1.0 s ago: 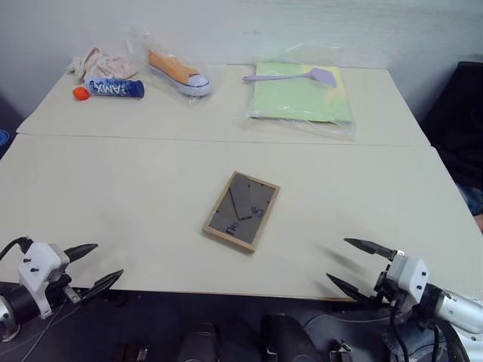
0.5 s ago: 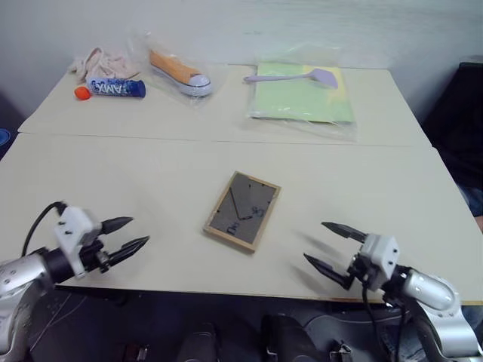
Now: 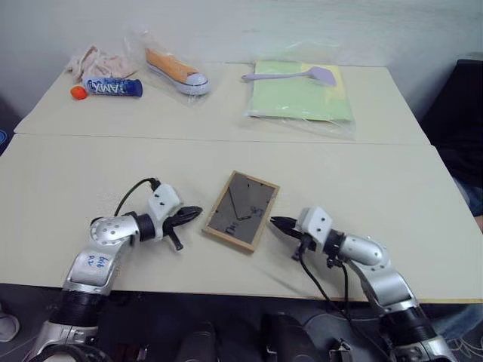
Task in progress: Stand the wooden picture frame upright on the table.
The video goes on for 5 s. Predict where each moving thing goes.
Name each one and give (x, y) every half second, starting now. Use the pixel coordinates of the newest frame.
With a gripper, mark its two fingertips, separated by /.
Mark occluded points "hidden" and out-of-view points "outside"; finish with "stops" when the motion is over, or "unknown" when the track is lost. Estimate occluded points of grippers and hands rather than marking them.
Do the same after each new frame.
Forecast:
wooden picture frame: (242, 210) (240, 208) (241, 206) (242, 204) (246, 200) (235, 183) (241, 185) (240, 187) (231, 187) (238, 193) (245, 182)
left gripper: (202, 208)/(202, 210) (207, 220)/(208, 222) (206, 222)/(208, 227) (225, 222)/(224, 227) (243, 222)/(239, 225) (226, 213)/(230, 216) (230, 217)/(235, 219) (231, 216)/(233, 219) (225, 210)/(221, 215) (223, 213)/(218, 218) (190, 191)/(188, 203)
right gripper: (270, 217)/(269, 219) (270, 210)/(269, 213) (272, 213)/(272, 215) (270, 219)/(270, 221) (269, 225)/(269, 228) (269, 183)/(261, 206) (243, 173)/(236, 208) (268, 175)/(262, 218) (276, 167)/(271, 200) (257, 175)/(253, 190) (264, 177)/(260, 189)

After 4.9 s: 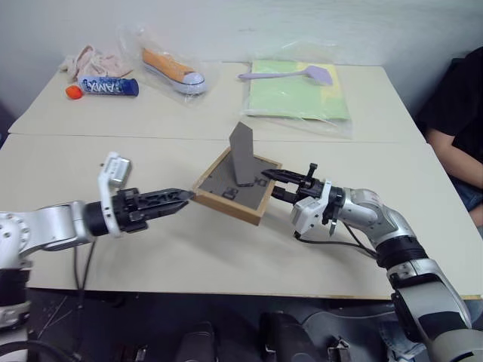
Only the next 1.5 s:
wooden picture frame: (239, 186) (272, 169) (275, 175) (278, 179)
left gripper: (195, 194)/(189, 202) (170, 181)/(187, 208) (159, 199)/(175, 229) (150, 214)/(165, 245)
right gripper: (261, 173)/(257, 186) (278, 192)/(272, 202) (292, 201)/(284, 223) (303, 208)/(294, 241)

